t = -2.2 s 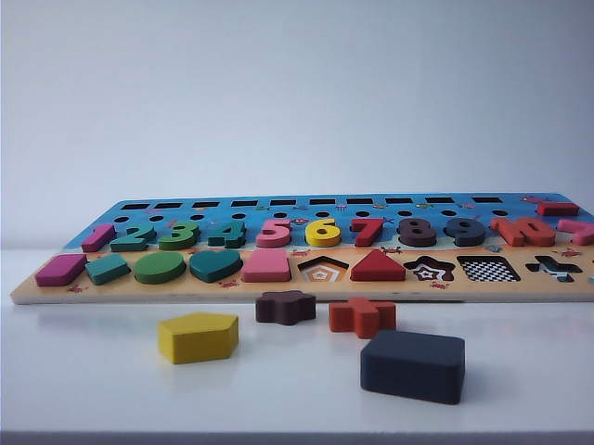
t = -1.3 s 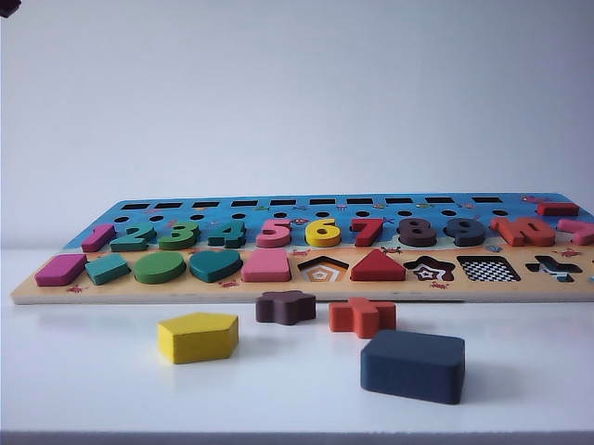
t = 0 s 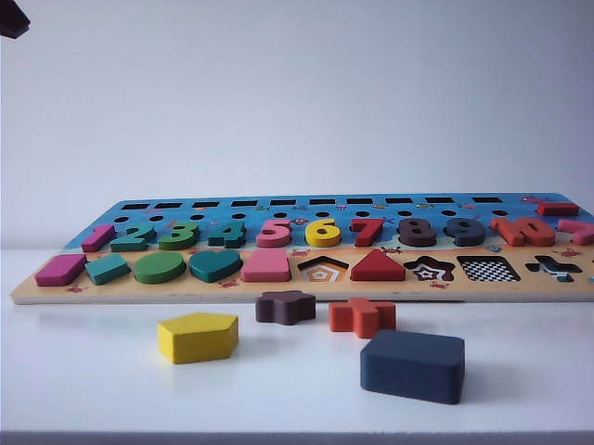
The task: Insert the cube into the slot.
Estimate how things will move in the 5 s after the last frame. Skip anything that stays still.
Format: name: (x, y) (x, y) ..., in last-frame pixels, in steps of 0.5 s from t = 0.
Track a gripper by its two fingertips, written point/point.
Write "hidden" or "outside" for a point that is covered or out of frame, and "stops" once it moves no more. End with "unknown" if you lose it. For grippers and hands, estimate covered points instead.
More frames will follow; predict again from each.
robot's left gripper: (30, 32)/(30, 32) (46, 22)/(46, 22) stops
robot's right gripper: outside outside outside outside (584, 10)/(558, 96) (388, 117)/(452, 180) (393, 215)/(437, 247) (375, 295)/(428, 297) (373, 363)/(429, 342) (364, 364)/(420, 336) (381, 384)/(434, 349)

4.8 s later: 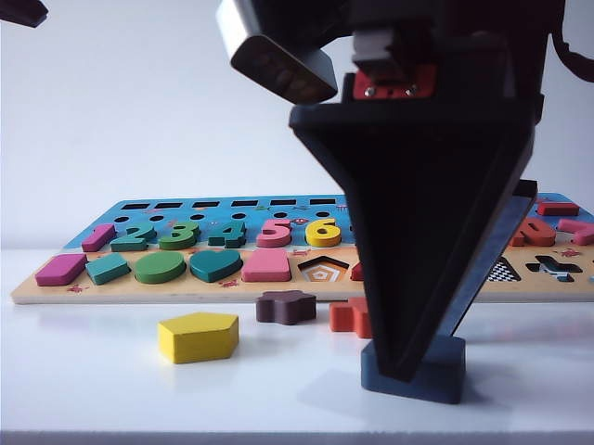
dark blue square block: (413, 366) (413, 366) (415, 365) (422, 361) (430, 350) (393, 232) (434, 122) (496, 128) (480, 176) (489, 198) (494, 212)
robot's right gripper: (382, 383)/(434, 349) (382, 384)/(433, 350) (383, 388)/(432, 354) (393, 383)/(428, 358) (415, 384)/(439, 364) (369, 238)/(400, 238) (415, 117)/(454, 127) (473, 131)/(515, 137) (454, 181)/(496, 184) (462, 202)/(505, 203) (468, 215)/(512, 219)

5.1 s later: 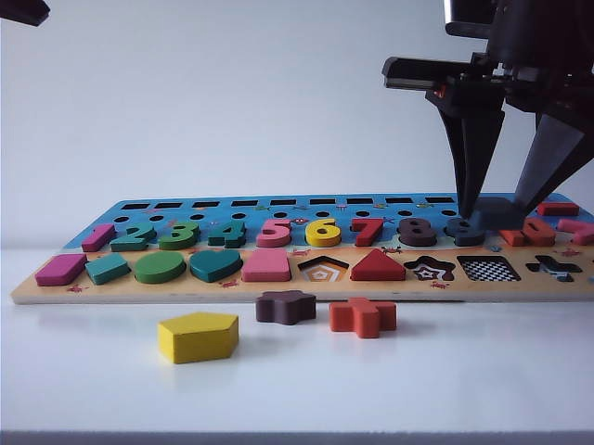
dark blue square block: (495, 213) (487, 240) (496, 249) (490, 248) (489, 249) (488, 249) (495, 253) (494, 262) (491, 263) stops
robot's right gripper: (467, 217)/(511, 221) (459, 240)/(503, 246) (474, 256)/(519, 260) (465, 250)/(509, 255) (461, 251)/(504, 256) (461, 251)/(505, 256) (468, 255)/(513, 260) (467, 267)/(512, 271) (461, 263)/(504, 268) stops

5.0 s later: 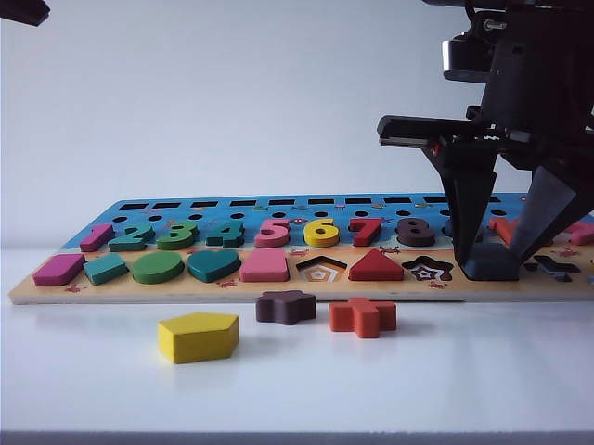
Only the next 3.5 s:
robot's left gripper: (50, 19)/(50, 19) (50, 19)/(50, 19) (50, 19)/(50, 19) (50, 19)/(50, 19) (50, 19)/(50, 19) (50, 20)/(50, 20) (50, 19)/(50, 19) (39, 14)/(39, 14)
robot's right gripper: (461, 263)/(505, 268) (453, 252)/(506, 257) (455, 207)/(507, 215) outside/(504, 1) outside outside (565, 47)/outside outside

